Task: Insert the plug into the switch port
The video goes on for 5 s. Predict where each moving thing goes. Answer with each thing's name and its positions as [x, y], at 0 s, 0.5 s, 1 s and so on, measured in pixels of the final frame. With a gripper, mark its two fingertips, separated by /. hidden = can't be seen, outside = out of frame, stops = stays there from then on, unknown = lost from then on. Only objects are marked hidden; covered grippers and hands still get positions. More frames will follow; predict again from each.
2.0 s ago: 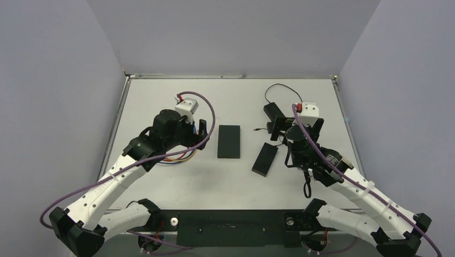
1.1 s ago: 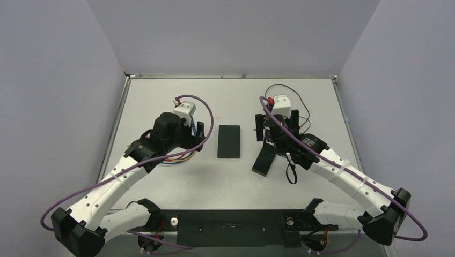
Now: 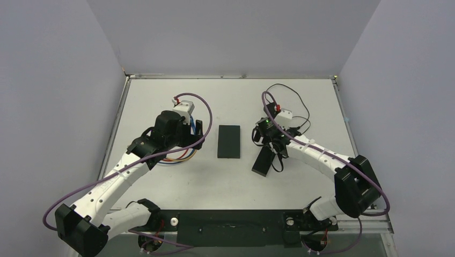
small black network switch: [264, 159] [264, 159] [264, 159] [261, 161] [253, 167] [242, 173] [234, 176] stops
robot's left gripper: [185, 134]/[203, 138] [186, 134]/[204, 138] [186, 134]/[204, 138] [185, 133]/[204, 137] [185, 133]/[203, 139] [193, 139]/[211, 147] [195, 141]/[212, 151] [193, 141]/[211, 151] [194, 142]/[213, 152] stops
robot's right gripper: [261, 138]/[281, 144] [262, 144]/[280, 152] [262, 146]/[278, 154] [261, 147]/[274, 154] [253, 154]/[265, 161] [243, 159]/[254, 167] [235, 161]/[249, 172] [242, 150]/[259, 161] [269, 140]/[287, 144] [283, 144]/[298, 148] [280, 148]/[291, 153]

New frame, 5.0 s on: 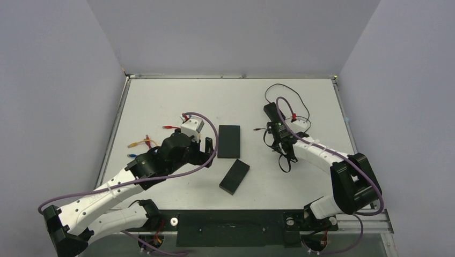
black barrel plug on thin cord: [276, 148] [276, 148] [276, 148] [276, 148] [275, 147] [273, 147] [266, 150] [258, 149] [250, 150] stops
robot's left gripper: [196, 145]/[215, 152] [195, 145]/[214, 152] [195, 145]/[214, 151] [194, 145]/[214, 151] [195, 146]/[214, 152] [206, 148]/[223, 157] [226, 154]/[238, 164] [240, 156]/[248, 163] [246, 157]/[252, 161] [249, 156]/[253, 159] [250, 157]/[252, 158]
robot's right gripper: [280, 148]/[290, 153] [279, 146]/[288, 151] [281, 146]/[285, 148] [282, 148]/[283, 149] [287, 138]/[289, 139] [280, 138]/[281, 139] [270, 139]/[272, 140] [261, 139]/[263, 140] [252, 140]/[253, 141] [248, 140]/[249, 140] [246, 141]/[247, 142]

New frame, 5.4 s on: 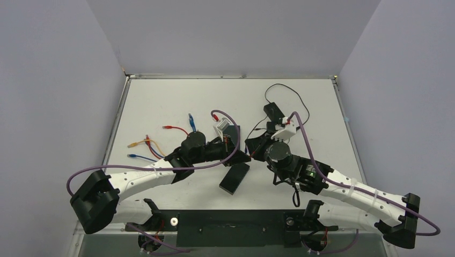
black barrel plug on thin cord: [246, 150] [241, 151] [241, 152] [236, 163] hidden hidden hidden hidden hidden hidden hidden
robot's left gripper: [250, 157]/[251, 158] [244, 157]/[245, 157] [236, 168]/[237, 169] [227, 182]/[227, 183] [226, 197]/[226, 198] [226, 199]/[226, 200] [226, 201]/[226, 202] [226, 202]/[226, 203] [225, 193]/[227, 200] [218, 174]/[224, 179] [218, 182]/[225, 184]
robot's right gripper: [246, 141]/[247, 141] [250, 143]/[259, 144] [248, 147]/[261, 142] [232, 189]/[237, 169] [238, 188]/[236, 171] [235, 194]/[231, 183] [231, 194]/[228, 188] [229, 194]/[228, 192] [231, 191]/[230, 189] [244, 166]/[244, 164] [249, 151]/[251, 149]

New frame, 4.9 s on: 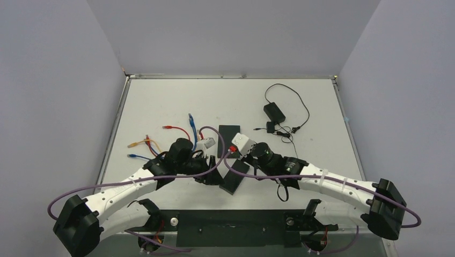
small black network switch: [234, 177] [234, 177] [235, 177] [236, 177] [232, 176] [224, 174] [218, 170] stops
robot's left gripper: [218, 180]/[225, 182] [220, 187]/[226, 187] [222, 189]/[229, 189] [222, 188]/[229, 187] [217, 184]/[224, 183] [205, 174]/[211, 172] [203, 157]/[209, 154] [199, 157]/[206, 153] stops
robot's right gripper: [249, 151]/[250, 150] [250, 155]/[251, 153] [247, 158]/[249, 156] [247, 160]/[248, 159] [245, 164]/[247, 163] [239, 171]/[241, 170] [237, 175]/[239, 174] stops

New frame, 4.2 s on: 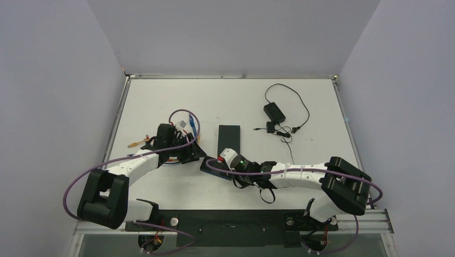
robot's left gripper: [199, 158]/[206, 154] [199, 159]/[206, 155] [200, 160]/[206, 157] [201, 161]/[208, 158] [201, 162]/[208, 159] [202, 163]/[208, 161] [204, 163]/[208, 162] [206, 162]/[210, 162] [207, 162]/[212, 162] [210, 162]/[214, 162] [209, 168]/[213, 168]

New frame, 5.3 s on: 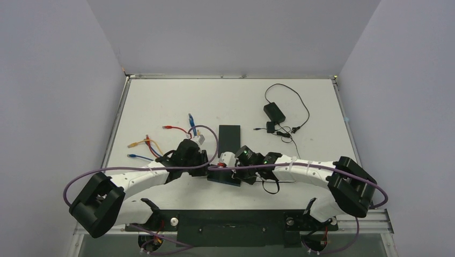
yellow ethernet cable: [167, 148] [167, 148] [167, 148] [167, 148] [167, 148] [167, 148] [167, 148] [167, 148] [169, 147] [171, 143] [173, 131]
robot's left gripper: [209, 172]/[213, 172] [212, 181]/[216, 181] [211, 178]/[218, 178] [205, 162]/[217, 162] [180, 148]/[193, 142] [158, 147]/[171, 136] [154, 153]/[166, 142] [156, 156]/[166, 146] [163, 152]/[165, 150] [161, 145]/[162, 144] [168, 127]/[170, 126]
robot's right gripper: [242, 180]/[243, 177] [237, 168]/[239, 164] [251, 149]/[258, 145] [246, 157]/[256, 153] [228, 161]/[237, 155] [224, 164]/[233, 158] [223, 165]/[231, 159] [225, 166]/[233, 160] [226, 166]/[233, 160] [226, 166]/[233, 160] [232, 159]/[240, 154]

